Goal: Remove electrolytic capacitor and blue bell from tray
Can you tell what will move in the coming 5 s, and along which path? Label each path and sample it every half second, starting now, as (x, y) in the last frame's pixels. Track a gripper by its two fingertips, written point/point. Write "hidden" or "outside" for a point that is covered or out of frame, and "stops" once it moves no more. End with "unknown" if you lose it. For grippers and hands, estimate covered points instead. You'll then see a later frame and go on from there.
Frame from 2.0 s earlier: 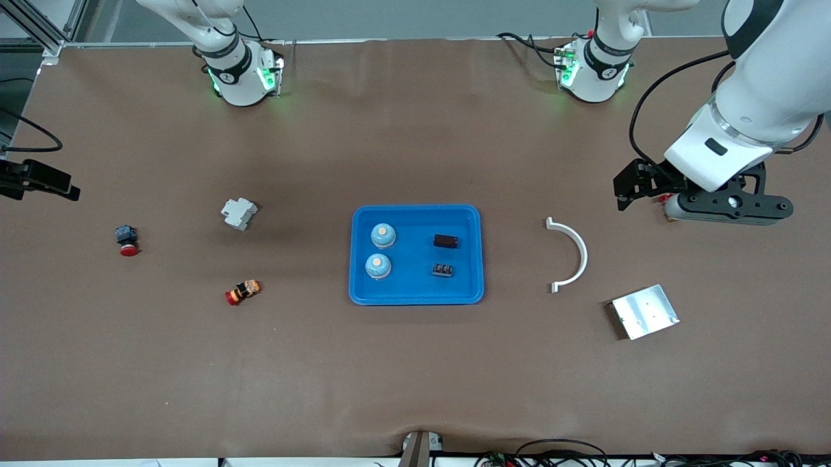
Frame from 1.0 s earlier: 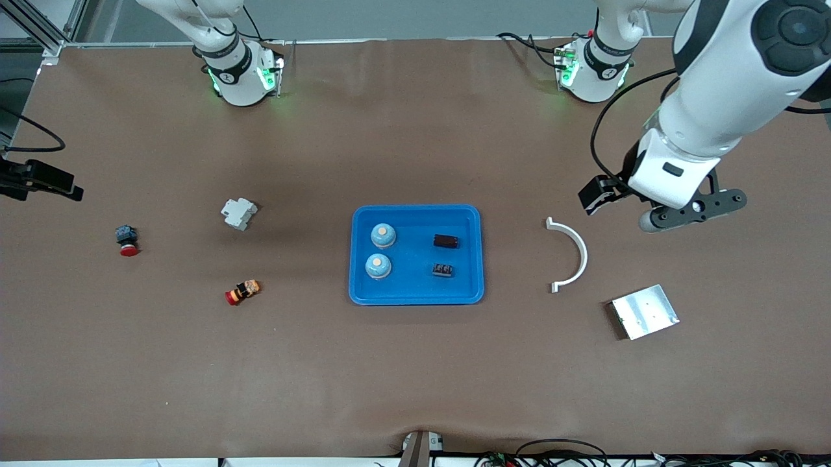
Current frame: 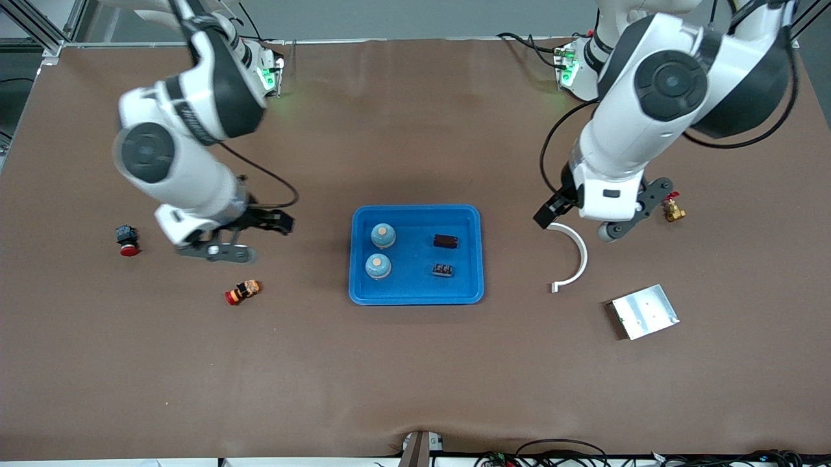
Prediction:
blue bell: (383, 235) (383, 235) (383, 235) hidden hidden hidden hidden hidden hidden hidden (155, 235)
robot's left gripper: (545, 221)/(578, 191) (518, 237)/(545, 203) (496, 251)/(516, 216) (480, 262)/(496, 227) (468, 268)/(480, 233) (457, 278)/(466, 244) (450, 278)/(453, 244) (444, 279)/(447, 246) (445, 282)/(447, 249) (443, 285)/(446, 253) (443, 279)/(444, 264)
robot's right gripper: (241, 226)/(283, 230) (319, 225)/(357, 231) (346, 232)/(381, 236) (363, 233)/(397, 235) (366, 232)/(399, 233) (365, 234)/(398, 235) (368, 238)/(389, 239) (359, 240)/(381, 242) (303, 241)/(328, 240) (200, 248)/(224, 244) (133, 241)/(155, 235)

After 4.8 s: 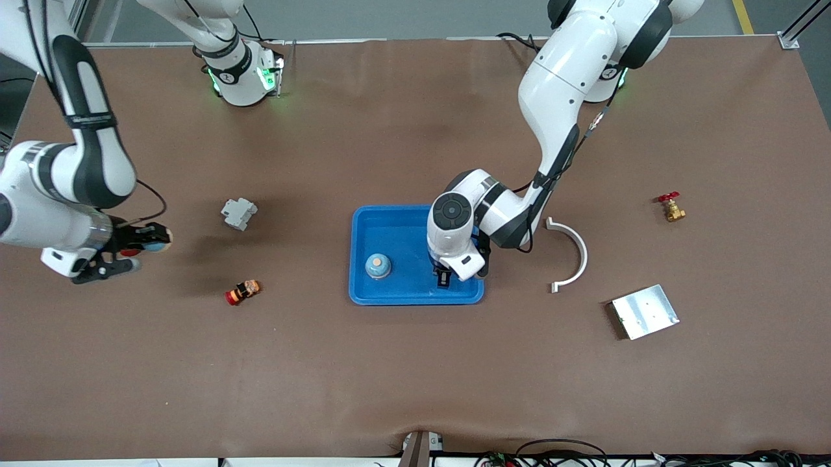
blue bell: (156, 240) (154, 229) (157, 223) (161, 222) (161, 222) hidden hidden (161, 222) stops
robot's left gripper: (442, 281)/(444, 257) (443, 278)/(444, 266) (444, 275)/(448, 263) (451, 260)/(459, 251) (463, 252)/(475, 245) (483, 255)/(496, 251) (502, 248)/(516, 246) (520, 245)/(533, 246) (522, 245)/(535, 247) (528, 244)/(540, 246) (546, 251)/(558, 252)
robot's right gripper: (143, 246)/(167, 239) (142, 232)/(163, 225) (143, 229)/(163, 222) (134, 233)/(165, 224) (153, 254)/(187, 247) (238, 262)/(272, 271) (313, 256)/(339, 281) (354, 252)/(371, 282) (368, 252)/(385, 281) stops

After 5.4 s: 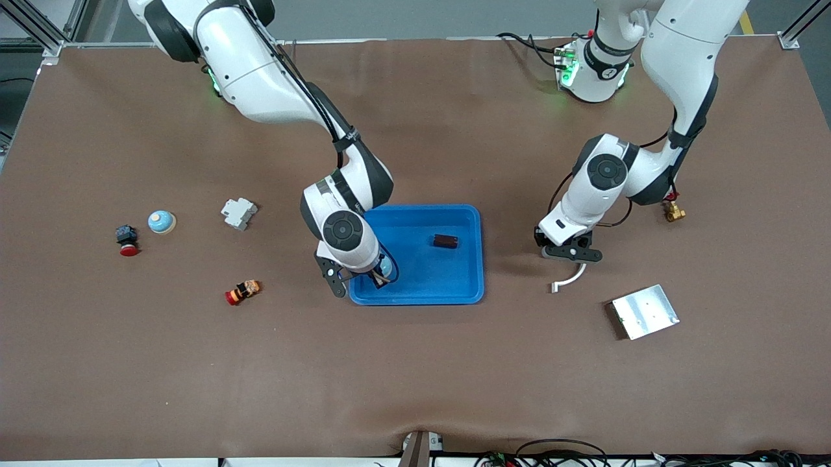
blue bell: (380, 266) (374, 267) (305, 263) (218, 264) (212, 272) (216, 278) stops
robot's left gripper: (546, 251)/(558, 252) (542, 252)/(554, 254) (536, 255)/(559, 258) (532, 261)/(567, 260) (511, 260)/(546, 252) (492, 257)/(521, 239) (474, 250)/(499, 226) (462, 250)/(477, 220) (455, 253)/(464, 221) (451, 252)/(457, 220) (447, 258)/(450, 227)
robot's right gripper: (369, 259)/(380, 278) (360, 262)/(373, 280) (286, 264)/(306, 276) (201, 270)/(223, 273) (196, 276)/(217, 278) (191, 271)/(224, 275) (175, 275)/(210, 279) (111, 244)/(152, 248) (24, 196)/(75, 201) (21, 200)/(73, 204) (18, 209)/(71, 213)

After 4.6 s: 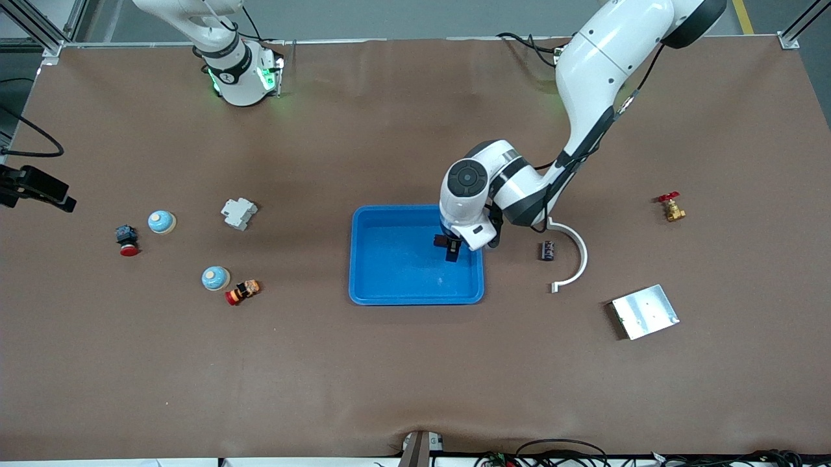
robot's left gripper: (451, 253)/(455, 221) (446, 258)/(449, 227) (444, 257)/(447, 226) (445, 252)/(447, 237) (444, 252)/(447, 242) (441, 254)/(447, 246) (456, 256)/(464, 249) (488, 258)/(499, 255) (545, 249)/(557, 249) (583, 254)/(595, 256) (600, 251)/(611, 253)
robot's right gripper: (18, 203)/(72, 207) (19, 210)/(73, 214) (31, 209)/(83, 215) (40, 209)/(91, 216) (38, 208)/(88, 216) (44, 200)/(94, 208) stops

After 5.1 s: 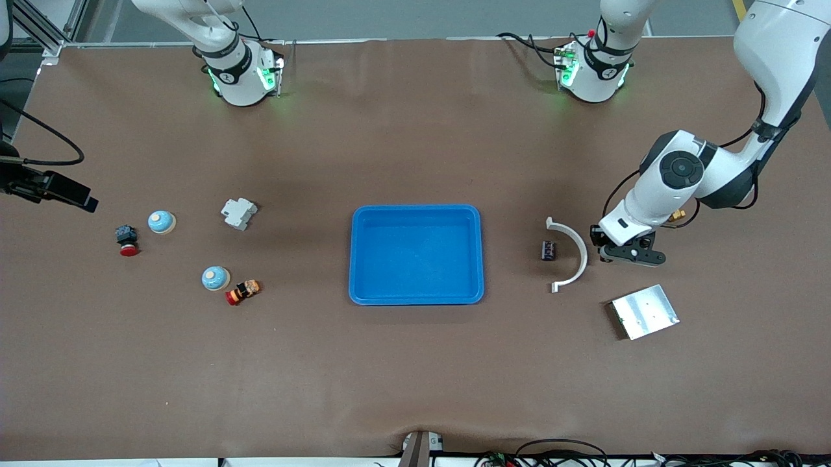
robot's left gripper: (601, 251)/(612, 252) (601, 246)/(612, 248) (608, 246)/(619, 248) (607, 247)/(618, 249) (600, 248)/(633, 251) (594, 251)/(630, 251) (595, 255)/(632, 254) (590, 259)/(629, 257) (602, 263)/(642, 259) (629, 269)/(669, 265) (638, 266)/(681, 263)

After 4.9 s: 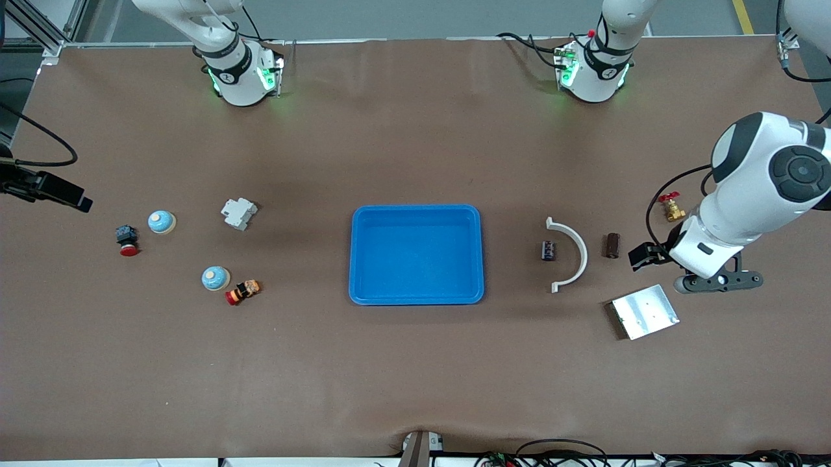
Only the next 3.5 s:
robot's left gripper: (636, 268)/(679, 264) (641, 263)/(686, 261) (668, 248)/(718, 248) (653, 237)/(705, 237) (638, 232)/(690, 235) (634, 231)/(686, 234) (614, 227)/(665, 230) (613, 227)/(665, 230)

